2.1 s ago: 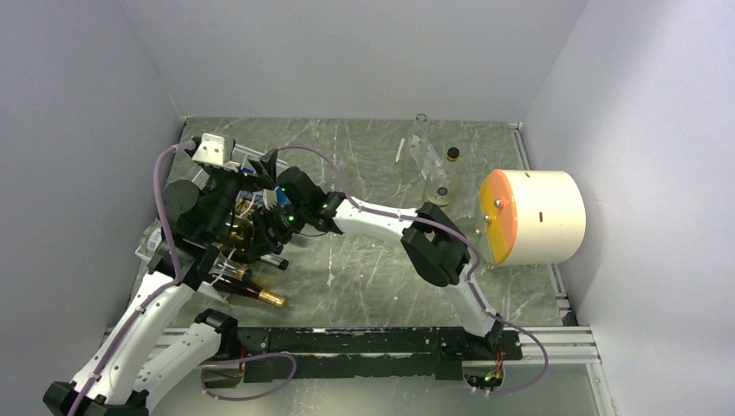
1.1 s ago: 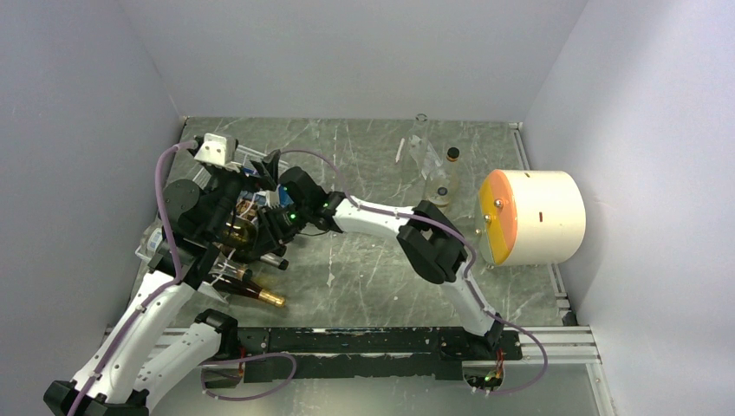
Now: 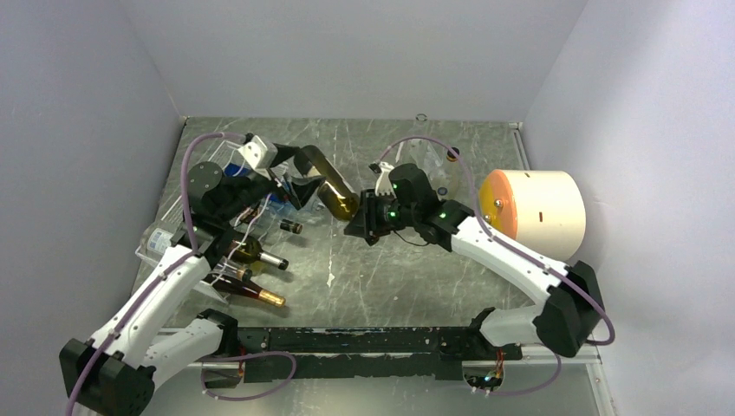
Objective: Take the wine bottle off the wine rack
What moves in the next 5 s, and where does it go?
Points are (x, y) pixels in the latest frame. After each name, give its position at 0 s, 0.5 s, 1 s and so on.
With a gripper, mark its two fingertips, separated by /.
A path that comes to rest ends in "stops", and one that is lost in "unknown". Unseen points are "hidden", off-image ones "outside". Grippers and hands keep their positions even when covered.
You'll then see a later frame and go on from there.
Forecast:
dark green wine bottle: (332, 190) (358, 210) (365, 228) (367, 232) (359, 229) (374, 234) (382, 242) (397, 242) (393, 204) (377, 163) (375, 154)
robot's left gripper: (301, 150)/(325, 177) (366, 214)/(373, 255) (380, 222)/(379, 256) (379, 222)/(378, 251) (370, 217)/(378, 246) (382, 225)/(389, 254) (388, 237)/(390, 266) (367, 194)/(382, 230) (280, 155)/(319, 169) (259, 148)/(301, 159) (260, 147)/(301, 159)
robot's right gripper: (346, 230)/(353, 229) (381, 253)/(389, 250) (390, 271)/(398, 267) (389, 269)/(401, 264) (397, 224)/(427, 217) (393, 239)/(413, 214) (381, 226)/(386, 217) (399, 208)/(408, 201) (387, 164)/(398, 160) (372, 121)/(383, 119) (372, 121)/(382, 119)

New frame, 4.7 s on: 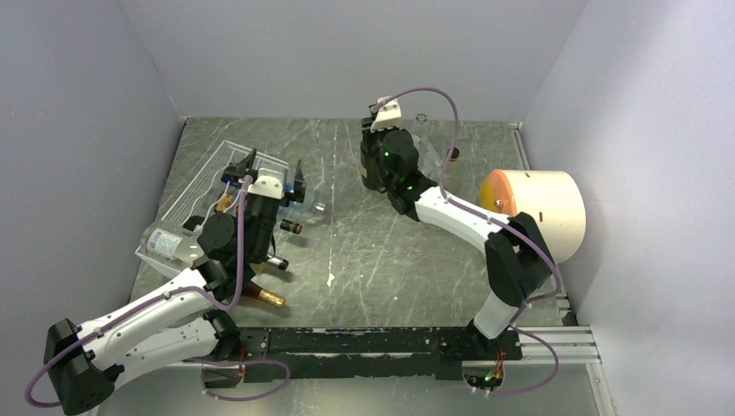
clear glass bottle with white label: (187, 251) (187, 251) (187, 251) (187, 251) (187, 251) (187, 251) (195, 252) (206, 254) (217, 256) stops
robot's left gripper: (257, 148)/(299, 158) (259, 147)/(301, 159) (257, 146)/(299, 159) (186, 141)/(234, 139) (177, 141)/(222, 136) (173, 142)/(219, 136) (179, 141)/(225, 137) (188, 141)/(234, 140) (201, 139)/(246, 141) (206, 139)/(252, 143) (207, 139)/(253, 143)
robot's right gripper: (368, 121)/(379, 118) (375, 120)/(386, 119) (371, 113)/(393, 112) (355, 119)/(389, 117) (264, 234)/(289, 226) (223, 278)/(240, 271) (212, 279)/(224, 274) (219, 278)/(226, 277) (240, 280)/(246, 280) (243, 278)/(249, 278) (243, 272)/(248, 273)

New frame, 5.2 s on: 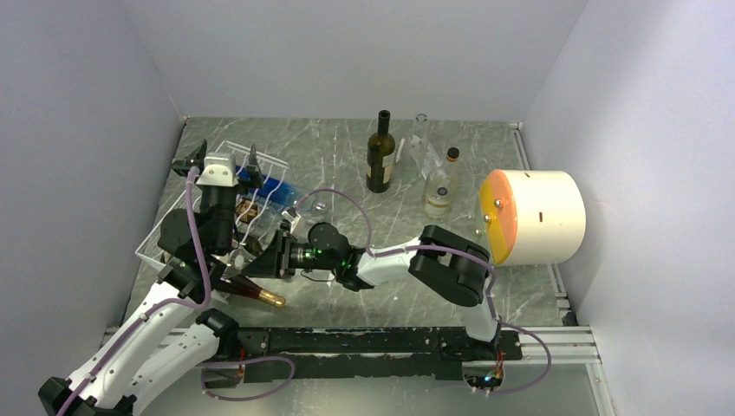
clear glass bottle with white label: (217, 253) (202, 252) (194, 251) (194, 251) (196, 250) (205, 250) (222, 244) (243, 237) (288, 214) (348, 212) (384, 234)
robot's left gripper: (207, 139)/(253, 144) (208, 139)/(253, 144) (206, 139)/(252, 144) (206, 139)/(252, 144) (206, 139)/(252, 144) (205, 139)/(251, 144) (204, 139)/(250, 144) (205, 139)/(252, 145) (209, 139)/(256, 146) (249, 139)/(290, 157) (280, 145)/(316, 169)
robot's right gripper: (242, 271)/(247, 272) (228, 275)/(233, 274) (215, 284)/(229, 278) (215, 274)/(231, 268) (214, 281)/(228, 277) (216, 283)/(224, 282) (231, 283)/(238, 282) (246, 265)/(253, 266) (279, 243)/(285, 245) (339, 239)/(348, 241) (388, 266)/(401, 267)

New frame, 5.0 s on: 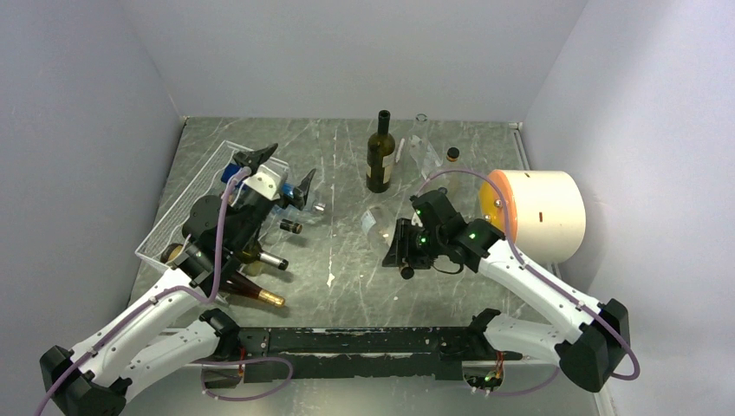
clear glass bottle with white label: (385, 233) (373, 242) (368, 248) (366, 249) (359, 245) (358, 241) (359, 239) (386, 224) (405, 199) (400, 182) (402, 183)
robot's left gripper: (279, 144)/(315, 168) (337, 182)/(353, 221) (381, 246)/(378, 284) (387, 237)/(390, 272) (388, 229)/(392, 242) (382, 220)/(389, 234) (382, 219)/(389, 232) (372, 199)/(391, 232) (327, 161)/(357, 187) (291, 146)/(327, 165) (283, 146)/(321, 163)
robot's right gripper: (385, 262)/(398, 264) (392, 263)/(405, 262) (387, 265)/(399, 263) (379, 264)/(390, 262) (373, 243)/(391, 239) (380, 228)/(399, 226) (374, 219)/(388, 216) (383, 209)/(392, 208) (397, 183)/(408, 181) (393, 160)/(404, 158) (394, 158)/(410, 156)

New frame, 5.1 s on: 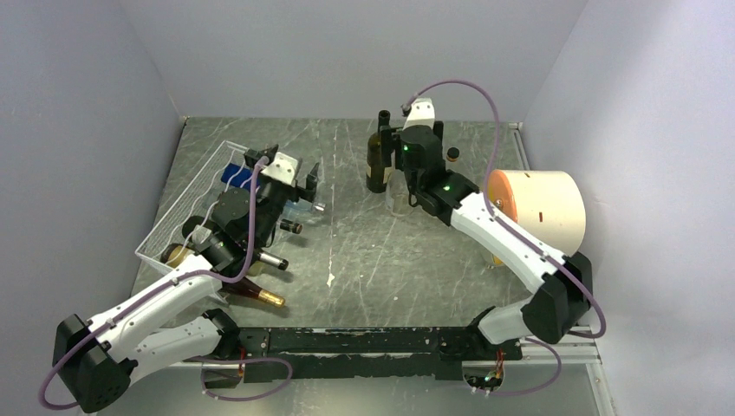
brown wine bottle with gold foil: (219, 277) (219, 277) (219, 277) (219, 277) (220, 277) (230, 279) (263, 287) (310, 286) (352, 279) (369, 274) (372, 270)
robot's left gripper: (278, 145)/(316, 161) (234, 136)/(277, 143) (228, 137)/(271, 142) (229, 137)/(271, 142) (228, 137)/(271, 141) (228, 137)/(271, 141) (246, 134)/(287, 147) (318, 161)/(342, 194) (369, 219)/(372, 260) (397, 269)/(388, 307) (399, 259)/(399, 284)
robot's right gripper: (389, 144)/(422, 141) (368, 160)/(401, 152) (290, 265)/(313, 248) (257, 304)/(271, 290) (246, 306)/(256, 294) (256, 302)/(262, 295) (292, 306)/(297, 300) (343, 306)/(348, 301) (382, 295)/(391, 293) (394, 295)/(403, 292) (395, 284)/(409, 280)

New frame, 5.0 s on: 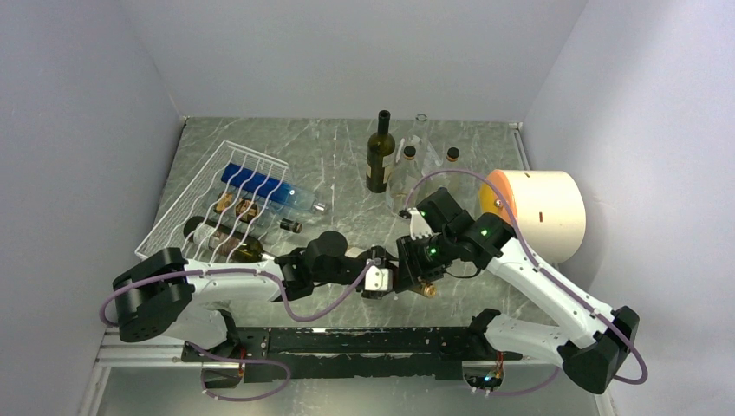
brown wine bottle with gold foil: (372, 271) (370, 260) (363, 253) (391, 237) (436, 219) (444, 213) (452, 209) (456, 206) stops
robot's left gripper: (400, 261)/(399, 286) (387, 237)/(394, 260) (378, 226)/(389, 246) (371, 211)/(392, 243) (340, 183)/(370, 211) (306, 163)/(342, 183) (297, 158)/(334, 177) (260, 147)/(302, 160) (228, 142)/(274, 150) (208, 142)/(256, 146) (208, 142)/(256, 146)
robot's right gripper: (397, 288)/(408, 285) (400, 232)/(428, 227) (387, 228)/(404, 224) (398, 214)/(407, 213) (445, 197)/(456, 197) (456, 187)/(466, 188) (453, 183)/(480, 186) (440, 159)/(478, 154) (330, 214)/(355, 193) (279, 268)/(297, 251) (259, 274)/(274, 260)

